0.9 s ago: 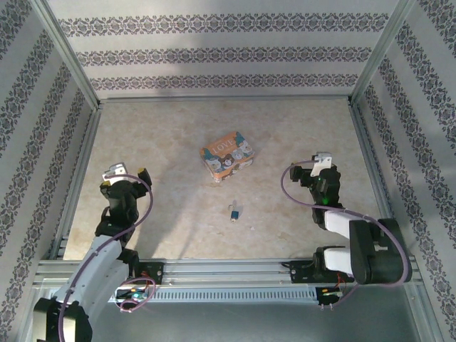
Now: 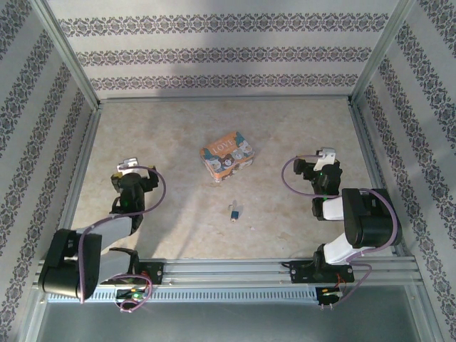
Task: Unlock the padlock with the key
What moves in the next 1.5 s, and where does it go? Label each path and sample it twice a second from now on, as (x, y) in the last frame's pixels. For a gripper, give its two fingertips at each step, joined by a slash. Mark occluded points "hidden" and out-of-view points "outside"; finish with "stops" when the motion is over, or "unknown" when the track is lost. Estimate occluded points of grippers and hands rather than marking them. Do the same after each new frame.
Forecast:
robot's left gripper: (122, 173)/(148, 168) (130, 166)/(155, 164) (134, 163)/(159, 162) (132, 157)/(156, 156)

